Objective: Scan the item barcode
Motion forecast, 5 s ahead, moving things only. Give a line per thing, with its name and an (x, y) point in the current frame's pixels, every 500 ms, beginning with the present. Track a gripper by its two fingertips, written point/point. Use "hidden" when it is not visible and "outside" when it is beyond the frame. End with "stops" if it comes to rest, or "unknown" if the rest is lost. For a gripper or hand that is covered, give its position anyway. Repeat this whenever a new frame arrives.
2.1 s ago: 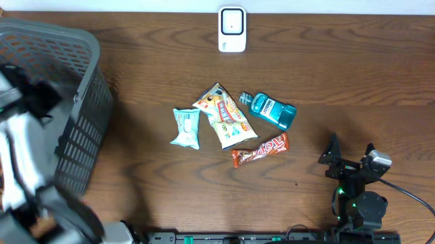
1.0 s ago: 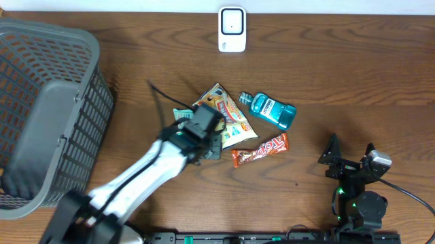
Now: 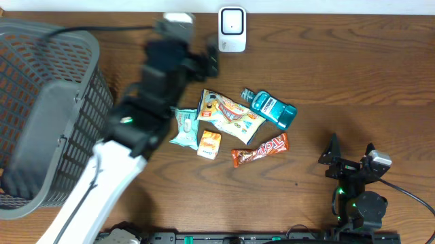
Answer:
robot's left gripper: (161, 28)/(205, 31) (69, 25)/(131, 28) (48, 70)/(115, 73) (8, 164)/(80, 166) (27, 210)/(97, 233) outside/(58, 240) outside/(42, 178) (17, 163)/(62, 152) (12, 173)/(57, 164) (15, 171)/(59, 162) (15, 171)/(59, 162)
robot's right gripper: (334, 134)/(367, 143) (334, 134)/(367, 143) (330, 134)/(362, 142) (301, 144)/(313, 144) (286, 158)/(295, 154) (286, 162)/(296, 151) (296, 143)/(312, 154) (284, 152)/(297, 164) (281, 152)/(294, 163) (269, 147)/(282, 154) (270, 144)/(274, 146)

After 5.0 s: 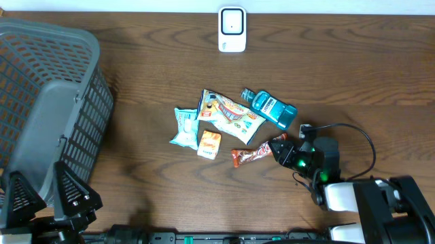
red candy bar: (260, 150) (256, 161) (257, 173) (260, 162) (264, 148) (269, 142) (285, 149) (289, 158) (285, 161) (285, 161) (289, 160)
robot's left gripper: (15, 171)/(59, 162) (15, 171)/(59, 162) (15, 171)/(59, 162) (15, 171)/(59, 162) (34, 159)/(76, 148) (57, 148)/(88, 136) (78, 141)/(107, 131) (91, 146)/(116, 134) (100, 150)/(124, 137) (100, 151)/(125, 138) (108, 140)/(145, 141)
robot's right gripper: (270, 144)/(274, 146) (267, 154)/(267, 154) (264, 161)/(264, 161) (266, 148)/(266, 148) (269, 137)/(269, 137) (275, 121)/(275, 121) (295, 132)/(295, 132) (309, 149)/(309, 149) (305, 153)/(305, 153) (304, 151)/(304, 151) (303, 148)/(303, 148)

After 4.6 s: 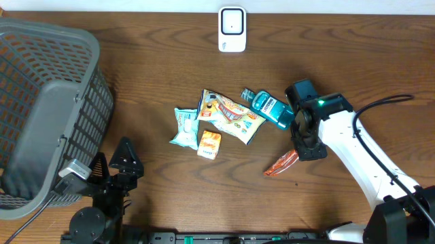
red candy bar: (285, 161) (291, 160) (296, 159) (297, 161) (297, 162) (298, 163) (299, 164) (290, 155) (279, 152) (267, 150) (277, 152)
robot's left gripper: (101, 152)/(126, 139) (112, 140)/(151, 144) (121, 152)/(159, 157) (127, 180)/(161, 184) stops
robot's right gripper: (303, 149)/(303, 149) (303, 148)/(303, 148) (291, 126)/(297, 136) (271, 140)/(292, 148) (275, 169)/(290, 179) (270, 160)/(287, 180) (268, 149)/(289, 175) (275, 152)/(290, 173) (281, 164)/(281, 165) (257, 156)/(280, 149) (272, 147)/(272, 147)

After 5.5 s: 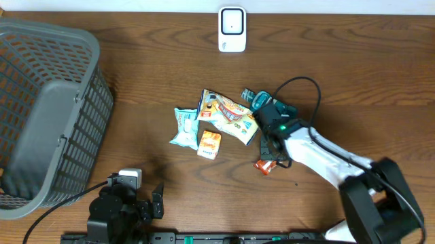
red candy bar: (281, 153) (279, 157) (269, 159) (262, 163) (264, 165) (264, 165) (264, 165) (263, 175) (263, 166) (264, 158) (251, 141)
robot's right gripper: (276, 153)/(276, 153) (267, 147)/(267, 147) (256, 155)/(256, 155) (270, 180)/(270, 180) (255, 161)/(286, 175) (267, 163)/(280, 192) (275, 160)/(281, 183) (276, 172)/(277, 174) (270, 140)/(270, 140) (276, 135)/(276, 135) (252, 119)/(253, 119)

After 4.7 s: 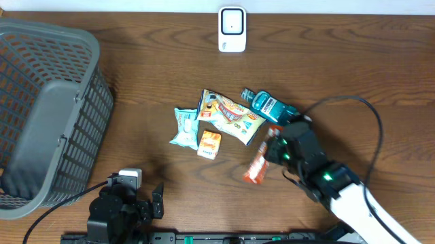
yellow snack bag: (230, 117) (230, 117) (230, 117) (230, 117) (230, 117) (230, 117) (230, 117) (230, 117) (228, 122) (226, 126) (225, 128)
red candy bar: (264, 155) (242, 131) (234, 118) (234, 117) (235, 118) (234, 118) (234, 118) (233, 121) (228, 128) (222, 135) (219, 141)
robot's right gripper: (270, 141)/(270, 141) (243, 110)/(244, 110) (230, 110)/(242, 111) (225, 113)/(238, 112) (227, 131)/(249, 123) (248, 100)/(265, 105) (223, 124)/(240, 126) (218, 135)/(239, 126) (231, 129)/(231, 129) (216, 153)/(216, 153) (209, 173)/(211, 171)

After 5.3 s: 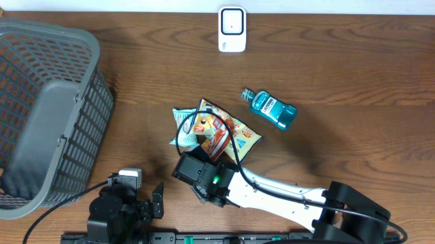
red candy bar: (217, 144) (218, 145) (218, 147) (218, 147) (219, 147) (222, 148) (226, 148) (227, 145) (228, 144) (236, 141) (228, 138)
robot's right gripper: (202, 184)/(212, 176) (184, 170)/(217, 153) (203, 121)/(236, 115) (213, 117)/(235, 117) (217, 129)/(235, 129) (218, 138)/(231, 137) (221, 140)/(233, 140) (214, 126)/(233, 120) (224, 142)/(233, 135) (236, 133)/(236, 133) (219, 123)/(219, 123)

